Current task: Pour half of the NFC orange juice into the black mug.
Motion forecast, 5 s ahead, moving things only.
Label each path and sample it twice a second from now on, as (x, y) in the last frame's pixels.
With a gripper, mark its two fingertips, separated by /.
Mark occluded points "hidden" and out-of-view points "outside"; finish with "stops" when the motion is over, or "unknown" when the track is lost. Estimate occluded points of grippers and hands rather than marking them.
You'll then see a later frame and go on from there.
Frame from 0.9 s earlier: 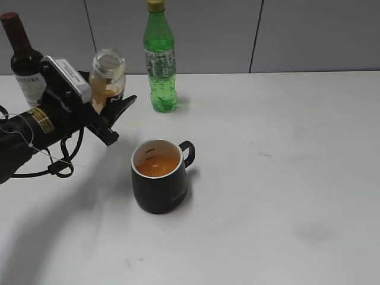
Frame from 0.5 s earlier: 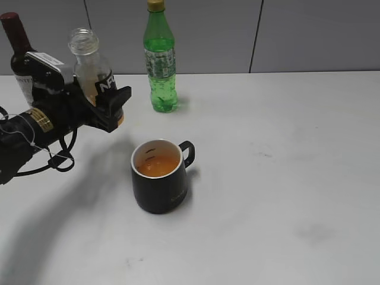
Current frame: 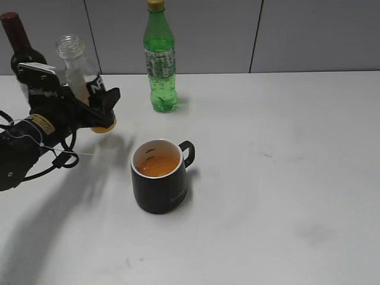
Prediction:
clear NFC orange juice bottle: (88, 85) (95, 89) (93, 99) stops
robot's left gripper: (96, 84)/(117, 92) (102, 89)/(122, 95) (98, 100)/(118, 105) (97, 98)/(123, 105) (91, 104)/(119, 113) (66, 124)/(97, 133) (34, 119)/(69, 129) outside outside outside outside

